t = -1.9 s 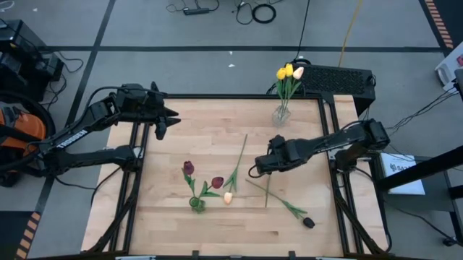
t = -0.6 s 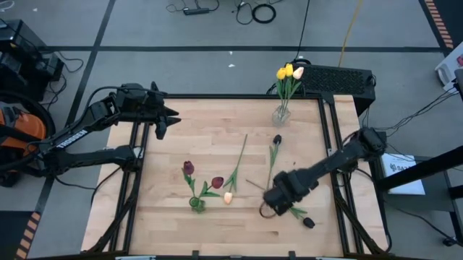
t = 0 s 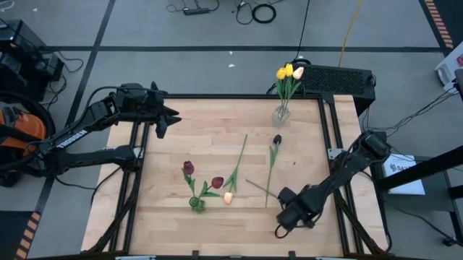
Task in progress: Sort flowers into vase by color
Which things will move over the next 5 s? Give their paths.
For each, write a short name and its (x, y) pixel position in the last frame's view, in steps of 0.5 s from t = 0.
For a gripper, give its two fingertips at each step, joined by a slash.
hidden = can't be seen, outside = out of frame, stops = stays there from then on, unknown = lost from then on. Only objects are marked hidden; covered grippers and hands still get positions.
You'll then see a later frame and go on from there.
black tulip: (288, 207) (290, 202) (292, 203) (292, 202) (271, 182) (252, 164) (245, 159) (238, 155) (236, 156) (232, 157) (228, 157)
robot's left gripper: (178, 114)/(180, 119) (178, 114)/(181, 118) (176, 115)/(179, 119) (181, 115)/(184, 119) (199, 113)/(198, 120) (195, 116)/(194, 124) (199, 124)/(197, 132) (213, 141)/(210, 149) (216, 140)/(213, 148) (216, 145)/(213, 153) (215, 149)/(214, 149)
robot's right gripper: (292, 214)/(298, 207) (297, 211)/(303, 204) (299, 209)/(300, 205) (310, 205)/(310, 205) (279, 176)/(279, 176) (256, 168)/(256, 168) (245, 158)/(245, 158) (246, 159)/(246, 159) (246, 161)/(246, 161) (242, 162)/(242, 162) (241, 162)/(241, 162)

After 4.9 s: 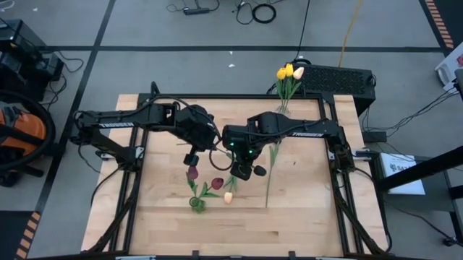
black tulip: (229, 157) (228, 157) (224, 149) (217, 126) (210, 104) (206, 90) (205, 91) (205, 96) (216, 109) stops
robot's left gripper: (215, 149)/(214, 149) (214, 151)/(214, 151) (213, 141)/(213, 141) (200, 104)/(200, 104) (195, 104)/(195, 104) (195, 103)/(195, 103) (194, 105)/(194, 105) (194, 108)/(194, 108) (203, 118)/(203, 118) stops
robot's right gripper: (241, 162)/(241, 162) (239, 163)/(241, 160) (252, 139)/(257, 132) (261, 139)/(268, 131) (269, 153)/(276, 150) (263, 146)/(269, 144) (227, 133)/(230, 127) (228, 111)/(231, 104) (213, 111)/(216, 103) (213, 109)/(216, 101) (214, 106)/(214, 106)

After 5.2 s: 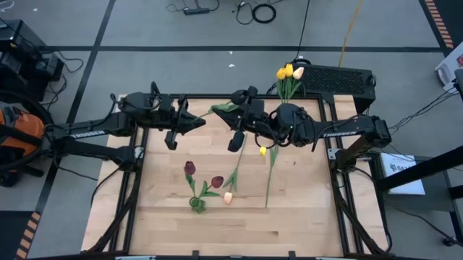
black tulip: (216, 110) (217, 113) (219, 115) (220, 116) (219, 116) (206, 107) (179, 94) (170, 98) (169, 112) (166, 143) (169, 184)
robot's left gripper: (205, 121)/(205, 122) (205, 116)/(203, 125) (214, 117)/(213, 126) (222, 116)/(221, 125) (222, 121)/(222, 121) (220, 116)/(220, 116) (181, 93)/(181, 93) (180, 100)/(180, 100) (182, 112)/(182, 113) (181, 144)/(181, 144) (181, 190)/(181, 190)
robot's right gripper: (214, 107)/(214, 107) (217, 110)/(217, 110) (217, 111)/(217, 111) (216, 114)/(216, 114) (216, 116)/(216, 116) (220, 118)/(223, 111) (261, 130)/(265, 125) (272, 155)/(275, 154) (268, 173)/(269, 173) (275, 176)/(275, 176) (276, 178)/(276, 178)

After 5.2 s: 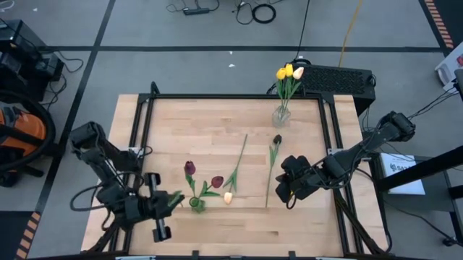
black tulip: (170, 201) (183, 192) (185, 192) (192, 192) (194, 190) (193, 189) (194, 189) (192, 189) (188, 191) (182, 193) (182, 194)
robot's left gripper: (182, 197)/(182, 197) (196, 188)/(196, 188) (197, 187)/(197, 188) (205, 188)/(205, 189) (201, 188)/(201, 189) (201, 186)/(201, 187) (201, 190)/(201, 190) (201, 190)/(201, 191) (200, 186)/(201, 192) (188, 186)/(189, 194) (189, 186)/(191, 194)
robot's right gripper: (276, 179)/(276, 179) (276, 180)/(276, 180) (277, 184)/(277, 184) (277, 184)/(277, 184) (277, 184)/(277, 184) (274, 181)/(274, 181) (272, 177)/(272, 177) (270, 176)/(270, 176) (267, 173)/(267, 173) (265, 171)/(265, 171) (262, 172)/(262, 172)

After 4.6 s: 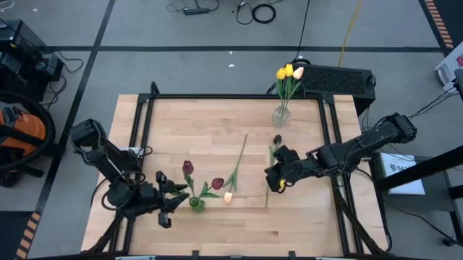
black tulip: (181, 193) (182, 194) (183, 194) (184, 193) (186, 190) (187, 187) stops
robot's left gripper: (187, 186)/(188, 194) (189, 185)/(192, 193) (199, 194)/(201, 203) (198, 192)/(198, 201) (191, 189)/(191, 197) (185, 188)/(185, 196) (179, 181)/(180, 188) (165, 156)/(166, 164) (157, 139)/(158, 146) (162, 144)/(162, 151) (173, 142)/(175, 149)
robot's right gripper: (265, 171)/(265, 171) (262, 172)/(262, 172) (261, 173)/(261, 173) (261, 176)/(261, 176) (261, 175)/(261, 175) (261, 174)/(261, 174) (259, 166)/(259, 166) (254, 153)/(254, 153) (240, 160)/(242, 157) (237, 150)/(241, 145) (247, 156)/(249, 149)

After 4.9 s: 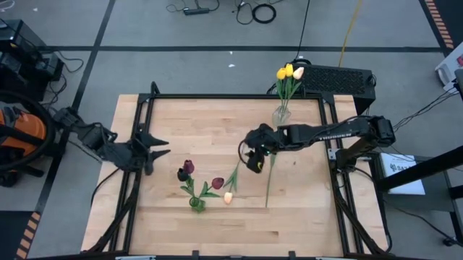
peach tulip: (234, 174) (234, 174) (234, 174) (234, 174) (241, 153) (252, 118) (266, 91) (280, 89) (294, 92) (299, 88) (295, 86)
robot's left gripper: (169, 143)/(170, 151) (182, 142)/(184, 148) (181, 138)/(184, 143) (182, 141)/(184, 147) (181, 139)/(184, 144) (181, 139)/(184, 144) (182, 139)/(185, 144) (185, 133)/(187, 139) (185, 130)/(187, 136) stops
robot's right gripper: (244, 153)/(247, 147) (249, 165)/(249, 157) (240, 171)/(233, 162) (238, 179)/(233, 174) (242, 172)/(242, 172) (247, 131)/(247, 131) (272, 90)/(272, 90) (281, 89)/(281, 89) (291, 98)/(291, 98) (299, 88)/(300, 88) (297, 81)/(297, 81)

